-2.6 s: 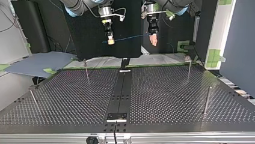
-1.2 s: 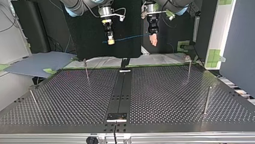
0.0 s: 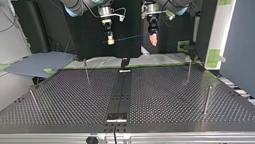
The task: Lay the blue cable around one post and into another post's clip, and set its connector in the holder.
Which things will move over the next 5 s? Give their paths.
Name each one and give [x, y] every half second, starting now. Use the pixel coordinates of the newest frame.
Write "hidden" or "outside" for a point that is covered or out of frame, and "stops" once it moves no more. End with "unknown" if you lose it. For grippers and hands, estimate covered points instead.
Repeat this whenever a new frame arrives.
blue cable: [140, 36] [140, 35] [140, 36] [140, 38] [141, 47] [152, 53] [163, 59] [174, 67] [185, 75] [193, 83] [194, 90]
robot's left gripper: [153, 39] [153, 38] [154, 36] [153, 40] [157, 47] [168, 57] [182, 63] [203, 71] [226, 81] [241, 97] [241, 105]
robot's right gripper: [111, 42] [111, 42] [111, 42] [111, 44] [108, 54] [107, 63] [118, 66] [128, 70] [132, 74] [134, 78] [136, 80]

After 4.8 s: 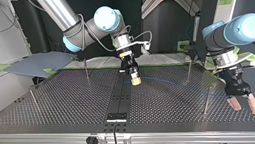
blue cable: [195, 89] [191, 91] [187, 93] [182, 92] [174, 91] [167, 88] [161, 76] [160, 63] [160, 65] [159, 70] [159, 66]
robot's left gripper: [242, 103] [242, 105] [226, 101] [218, 95] stops
robot's right gripper: [135, 80] [135, 81] [126, 83] [119, 76] [102, 74] [84, 68] [73, 54] [71, 40] [70, 46] [65, 53] [64, 54]

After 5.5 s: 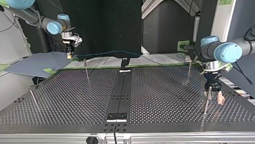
robot's left gripper: [214, 96] [214, 92] [215, 84] [213, 74] [203, 64] [187, 57] [179, 67] [169, 78] [155, 79] [145, 65] [127, 60]
robot's right gripper: [70, 56] [77, 56] [79, 56] [78, 56] [77, 56] [76, 55] [76, 55] stops

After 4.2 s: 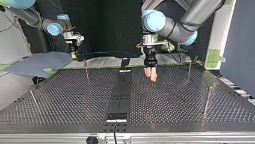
robot's left gripper: [151, 73] [138, 64] [117, 57] [100, 47] [93, 29] [96, 25] [97, 33] [97, 38] [102, 46] [101, 49] [102, 52]

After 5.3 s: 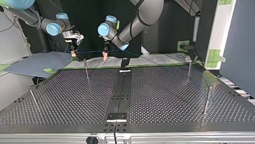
blue cable: [160, 65] [159, 64] [156, 66] [155, 67] [154, 68] [153, 70] [153, 70] [152, 71] [152, 73] [152, 74] [151, 76]
robot's left gripper: [105, 54] [102, 55] [99, 56] [99, 57] [100, 58] [101, 61] [100, 60] [102, 63] [101, 66] stops
robot's right gripper: [75, 53] [72, 54] [66, 56] [62, 59] [61, 60] [61, 61] [60, 61] [60, 61] [58, 64] [60, 65] [59, 67]

